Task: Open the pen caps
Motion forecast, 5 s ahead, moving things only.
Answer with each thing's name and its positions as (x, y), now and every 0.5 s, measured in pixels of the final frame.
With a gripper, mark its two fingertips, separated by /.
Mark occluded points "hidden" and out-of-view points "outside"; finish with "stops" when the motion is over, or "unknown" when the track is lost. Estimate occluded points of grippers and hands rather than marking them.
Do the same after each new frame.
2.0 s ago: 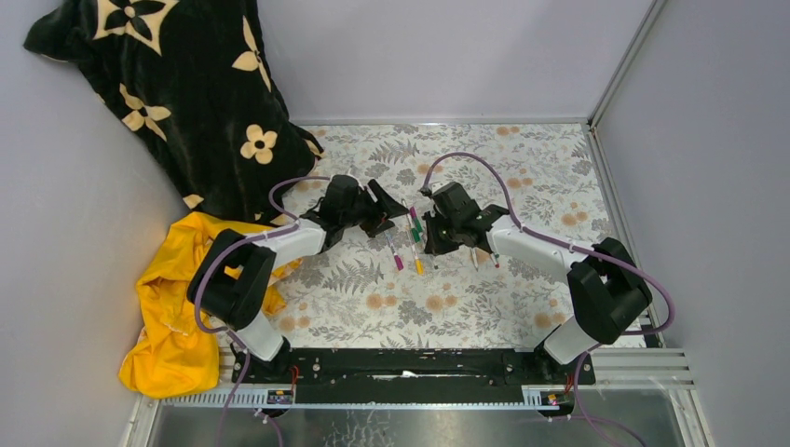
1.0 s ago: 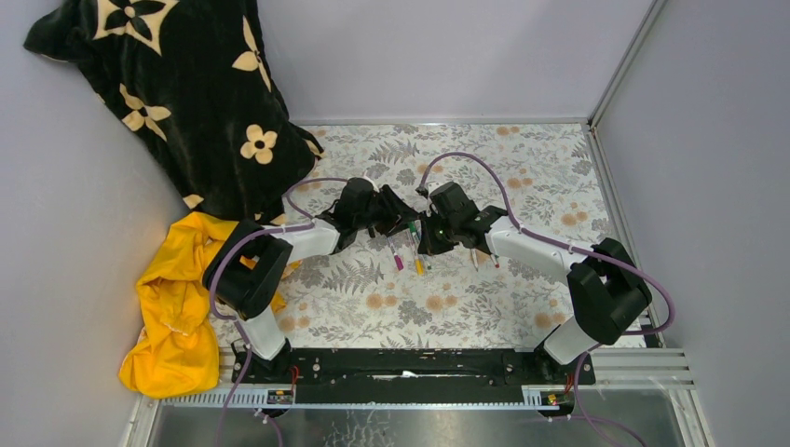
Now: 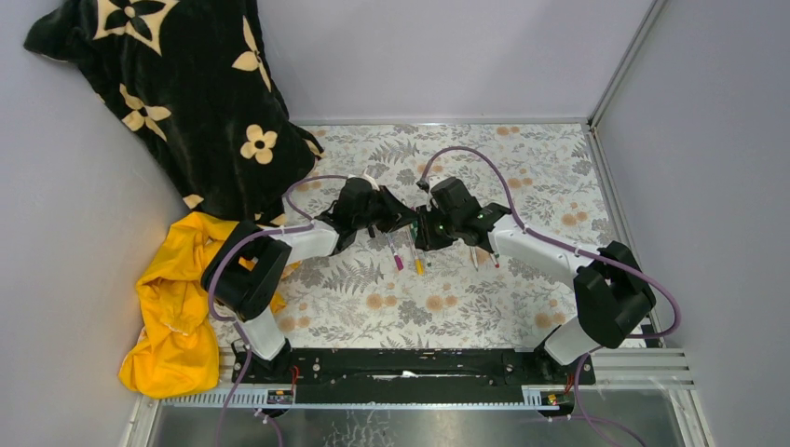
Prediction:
white pen with green tip: (421, 245) (421, 243) (429, 247) (438, 250) (446, 253) (459, 250) (465, 250) stops
green pen cap: (413, 230) (413, 227) (392, 226) (370, 225) (352, 227) (351, 230) (356, 227) stops
robot's left gripper: (417, 216)/(419, 215) (416, 217)/(418, 216) (403, 210)/(404, 208) (366, 193)/(367, 192) (348, 222)/(351, 219) (344, 228)/(352, 220) (342, 228)/(352, 218) (339, 217)/(349, 206) (345, 221)/(355, 210) stops
robot's right gripper: (416, 245)/(422, 243) (418, 243)/(418, 243) (413, 238)/(413, 238) (432, 258)/(432, 258) (446, 248)/(446, 248) (458, 245)/(458, 245) (460, 245)/(468, 244) (458, 234)/(470, 232) (423, 233)/(435, 230) (419, 240)/(430, 235) (420, 244)/(432, 240)

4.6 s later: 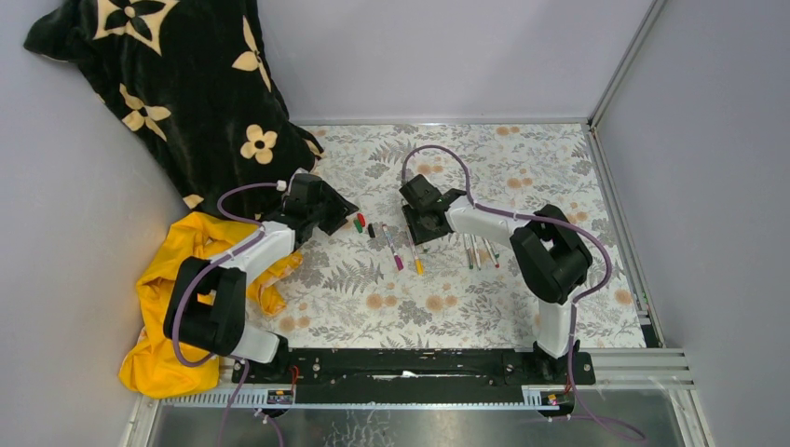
robot's left gripper: (347, 219)/(357, 208) (348, 218)/(357, 206) (349, 216)/(358, 205) (360, 218)/(370, 207) (392, 223)/(403, 214) (405, 221)/(416, 212) (405, 222)/(416, 213) (411, 217)/(414, 214) stops

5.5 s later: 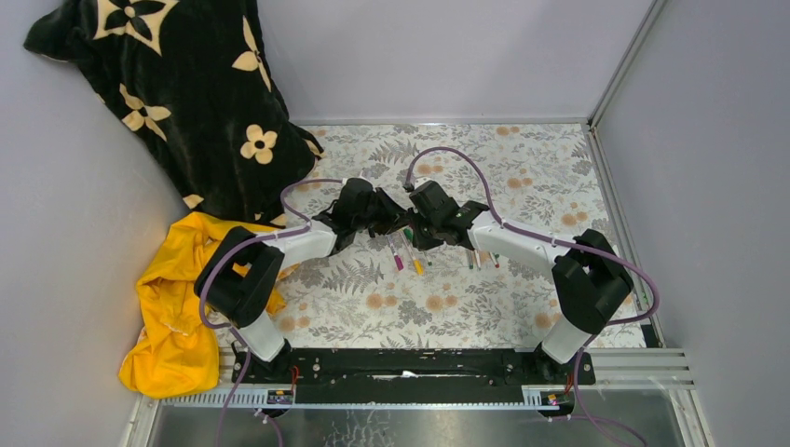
white pen with purple tip: (420, 245) (432, 263) (444, 259) (456, 253) (462, 256) stops
purple pen cap: hidden (380, 202) (368, 212) (353, 231) stops
robot's left gripper: (410, 217)/(412, 215) (380, 198)/(381, 196) (364, 210)/(366, 208) (351, 228)/(353, 226) (348, 232)/(353, 227) (347, 230)/(352, 224) (346, 224)/(357, 211) (348, 221)/(360, 207) (345, 227)/(357, 212) (345, 225)/(357, 210) (358, 218)/(369, 206)
robot's right gripper: (417, 242)/(417, 242) (427, 257)/(427, 257) (439, 252)/(439, 252) (454, 248)/(454, 248) (453, 248)/(461, 247) (446, 234)/(460, 231) (403, 201)/(421, 194) (386, 214)/(404, 205) (386, 217)/(400, 210) (394, 214)/(394, 214) (405, 206)/(405, 206)

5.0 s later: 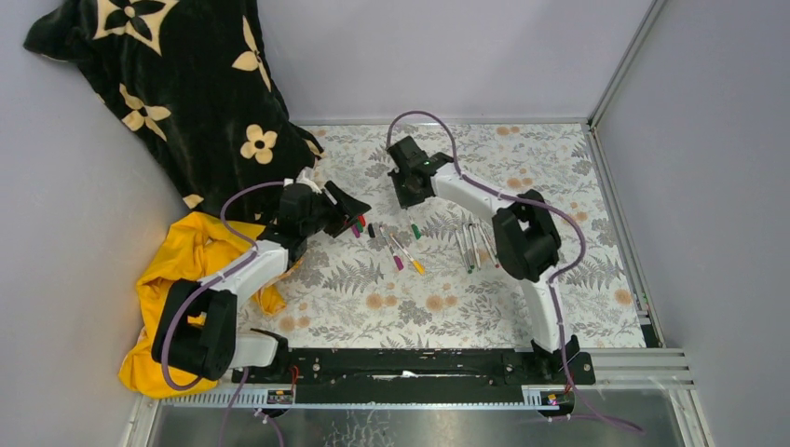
white pen with green tip: (410, 217) (412, 216) (411, 217) (412, 219) (414, 219) (418, 221) (426, 205) (436, 202) (447, 223) (451, 242) (458, 251)
green pen cap: (416, 231) (415, 232) (415, 233) (416, 237) (418, 237) (422, 237) (432, 272) (438, 295) hidden (367, 251) (371, 248)
robot's left gripper: (359, 218)/(370, 207) (399, 227)/(409, 220) (414, 233)/(422, 228) (420, 232)/(423, 230) (422, 232)/(423, 231) (427, 231)/(428, 230) (434, 240)/(436, 240) (438, 289)/(440, 289) (396, 237)/(398, 236) (366, 248)/(368, 247) (365, 245)/(372, 240)
robot's right gripper: (405, 205)/(405, 205) (410, 196)/(410, 196) (409, 198)/(409, 198) (410, 203)/(410, 203) (412, 203)/(412, 203) (410, 207)/(413, 207) (419, 215)/(421, 215) (425, 174)/(426, 175) (442, 216)/(444, 216) (447, 238)/(448, 238) (449, 249)/(459, 248)

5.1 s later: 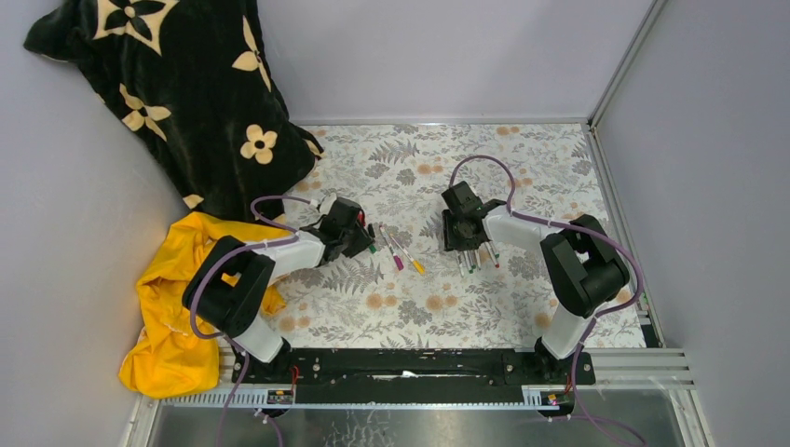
white pen with yellow tip: (409, 254) (409, 254) (409, 254) (409, 254) (409, 254) (408, 254) (407, 256) (410, 240) (408, 231) stops
yellow pen cap: (418, 267) (418, 267) (418, 267) (418, 267) (418, 267) (417, 267) (414, 270) (414, 255) (411, 246) stops
robot's left gripper: (365, 245)/(372, 240) (360, 238)/(368, 232) (352, 231)/(368, 218) (349, 229)/(365, 215) (348, 230)/(364, 216) (346, 230)/(362, 216) (345, 234)/(361, 219) (364, 239)/(378, 227) (386, 243)/(396, 234) (402, 246)/(409, 239) (409, 245)/(414, 240)
robot's right gripper: (448, 248)/(460, 248) (438, 235)/(452, 232) (406, 234)/(422, 227) (392, 238)/(408, 231) (394, 243)/(409, 236) (398, 245)/(406, 242) (401, 244)/(401, 244) (406, 222)/(406, 222) (407, 216)/(407, 216) stops

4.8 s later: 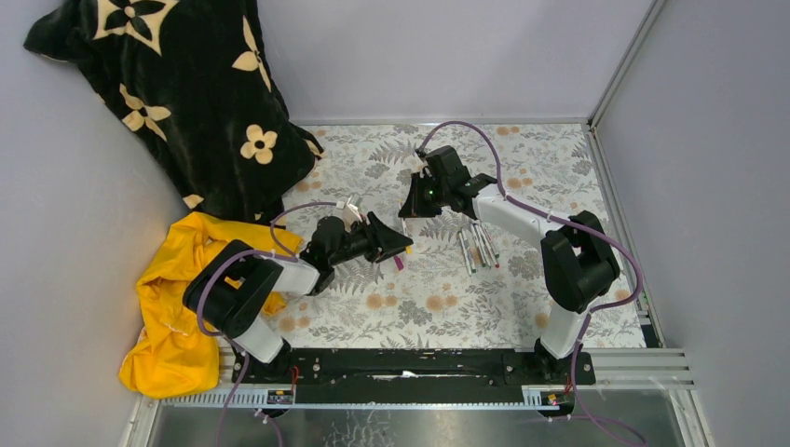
white pen with yellow tip: (406, 231) (407, 231) (410, 231) (413, 231) (416, 221) (419, 190) (433, 213) (445, 234) (455, 246) (461, 253) (463, 254)
yellow pen cap: (409, 248) (409, 248) (412, 248) (417, 248) (421, 258) (428, 288) (406, 256) (387, 243) (375, 248) (368, 250) (367, 250)
robot's left gripper: (407, 246)/(413, 239) (413, 244)/(417, 240) (416, 242)/(417, 242) (421, 242)/(422, 241) (425, 246)/(426, 246) (434, 283)/(435, 283) (414, 255)/(415, 254) (366, 250)/(368, 249) (363, 248)/(369, 243) (357, 248)/(364, 243) (350, 242)/(365, 228)
robot's right gripper: (402, 214)/(402, 214) (403, 216)/(403, 216) (405, 215)/(405, 215) (406, 221)/(410, 222) (412, 224)/(413, 224) (416, 188)/(417, 188) (426, 197)/(427, 197) (442, 238)/(443, 238) (453, 247)/(456, 247) (452, 246)/(462, 245) (411, 219)/(426, 215)

